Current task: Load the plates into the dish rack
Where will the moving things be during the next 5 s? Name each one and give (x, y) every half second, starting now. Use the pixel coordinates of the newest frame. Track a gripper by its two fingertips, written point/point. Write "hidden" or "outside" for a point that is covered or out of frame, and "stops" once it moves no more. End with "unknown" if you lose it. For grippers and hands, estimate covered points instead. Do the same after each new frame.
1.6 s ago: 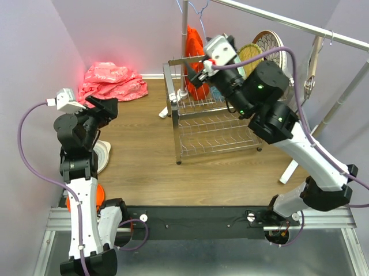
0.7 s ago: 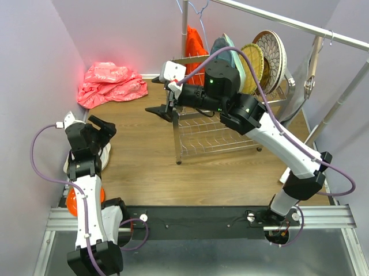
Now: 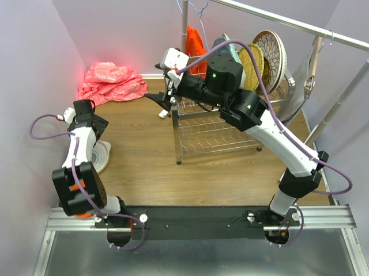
cream plate with blue swirl: (88, 158) (88, 158) (88, 158) (102, 144) (116, 129) (119, 126) (119, 126) (119, 126) (119, 126) (119, 126) (119, 122)
robot's left gripper: (95, 141)/(103, 128) (95, 140)/(101, 131) (97, 143)/(100, 138) (107, 135)/(107, 135) (134, 119)/(134, 118) (135, 117)/(141, 114) (105, 110)/(115, 103) (103, 138)/(110, 129) (104, 143)/(108, 136) (103, 140)/(106, 136) (104, 136)/(104, 136)
robot's right gripper: (144, 94)/(154, 67) (151, 92)/(163, 67) (158, 87)/(172, 63) (164, 87)/(179, 63) (170, 83)/(186, 59) (174, 81)/(191, 57) (175, 88)/(191, 63) (174, 94)/(188, 69) stops

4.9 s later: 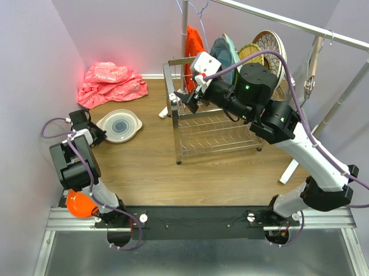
cream plate with blue swirl: (119, 126) (117, 107) (115, 87) (114, 69) (129, 61) (139, 58) (142, 57) (146, 56) (150, 54) (151, 51) (153, 48)
robot's left gripper: (105, 136)/(105, 136) (103, 121)/(103, 121) (97, 95)/(97, 95) (98, 85)/(98, 85) (111, 75)/(111, 75) (121, 71)/(121, 71) (118, 69)/(118, 69) (121, 64)/(121, 64) (125, 59)/(125, 59) (126, 54)/(128, 53) (122, 55)/(132, 54)
robot's right gripper: (174, 91)/(189, 66) (173, 95)/(187, 69) (156, 87)/(173, 63) (141, 77)/(158, 61) (145, 62)/(160, 56) (153, 54)/(163, 52) (161, 46)/(173, 44) (162, 48)/(174, 45) (163, 51)/(169, 50) (165, 44)/(170, 42) (165, 44)/(171, 41)

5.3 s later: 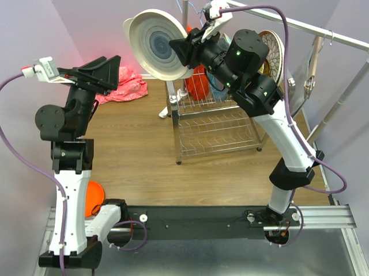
cream plate with blue swirl: (159, 45) (179, 46) (198, 49) (204, 50) (206, 53) (209, 56) (207, 64) (207, 66) (210, 64) (208, 67) (207, 69)
robot's left gripper: (105, 56)/(117, 55) (106, 78)/(119, 74) (105, 82)/(117, 78) (105, 86)/(117, 81) (103, 88)/(116, 83) (102, 91)/(115, 85) (101, 93)/(115, 88) stops
robot's right gripper: (171, 41)/(177, 37) (193, 33)/(200, 30) (207, 46)/(214, 44) (211, 48)/(218, 47) (215, 48)/(223, 46) (217, 51)/(224, 49) (214, 61)/(221, 60) (216, 62)/(223, 61) (218, 58)/(225, 57) (215, 64)/(222, 63) (216, 65)/(223, 64)

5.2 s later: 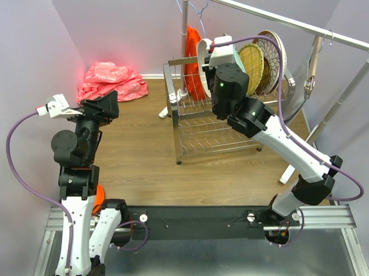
robot's left gripper: (101, 96)/(115, 90) (102, 97)/(115, 91) (99, 97)/(113, 91) (99, 97)/(113, 91) (99, 97)/(113, 91) (100, 97)/(113, 91) (99, 97)/(113, 91) (99, 97)/(113, 91) (100, 97)/(114, 90) (101, 97)/(114, 91) (103, 104)/(117, 97)
robot's right gripper: (216, 65)/(223, 64) (216, 65)/(223, 64) (216, 65)/(223, 64) (214, 61)/(221, 60) (214, 62)/(221, 61) (215, 63)/(222, 62) (215, 64)/(222, 63) (209, 65)/(224, 63) (205, 60)/(225, 55) (208, 51)/(231, 41) (209, 48)/(240, 31)

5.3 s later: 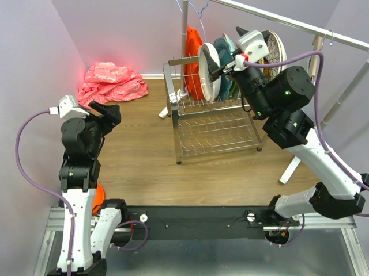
small orange plate: (85, 199) (85, 199) (85, 199) (85, 199) (85, 199) (84, 200) (84, 200) (89, 182) (103, 142) (113, 105) (140, 83)
robot's left gripper: (104, 115)/(117, 105) (101, 147)/(112, 132) (91, 170)/(98, 154) (88, 178)/(91, 163) (89, 182)/(91, 168) (91, 186)/(93, 174) (91, 186)/(91, 184) (88, 173)/(88, 173) (100, 133)/(100, 133) (105, 96)/(105, 96) (109, 60)/(109, 60)
robot's right gripper: (204, 48)/(234, 27) (181, 49)/(206, 27) (171, 55)/(195, 33) (173, 54)/(198, 33) (179, 50)/(205, 30) (187, 45)/(213, 26) (193, 40)/(220, 23) (194, 39)/(221, 22) (199, 38)/(227, 19) (188, 55)/(210, 32) (186, 53)/(209, 31)

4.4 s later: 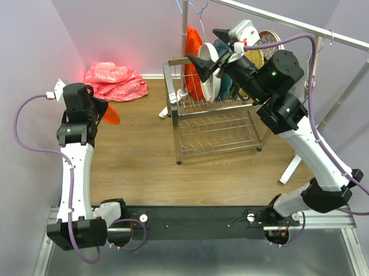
small orange plate: (106, 111) (133, 89) (159, 67) (186, 45) (194, 63) (196, 75) (197, 79) (200, 81) stops
robot's left gripper: (105, 101)/(105, 101) (107, 65)/(107, 65) (137, 38)/(137, 38) (183, 43)/(183, 43) (194, 59)/(194, 59) (198, 67)/(198, 67) (200, 73)/(200, 73) (193, 71)/(201, 68) (140, 63)/(156, 59) (122, 66)/(139, 61) (115, 70)/(132, 65)
robot's right gripper: (189, 53)/(212, 30) (185, 56)/(207, 33) (205, 25)/(235, 6) (216, 14)/outside (219, 13)/outside (222, 14)/outside (223, 16)/(256, 2) (225, 15)/(258, 2) (264, 21)/(299, 15) (298, 17)/(335, 21) (316, 18)/(356, 24)

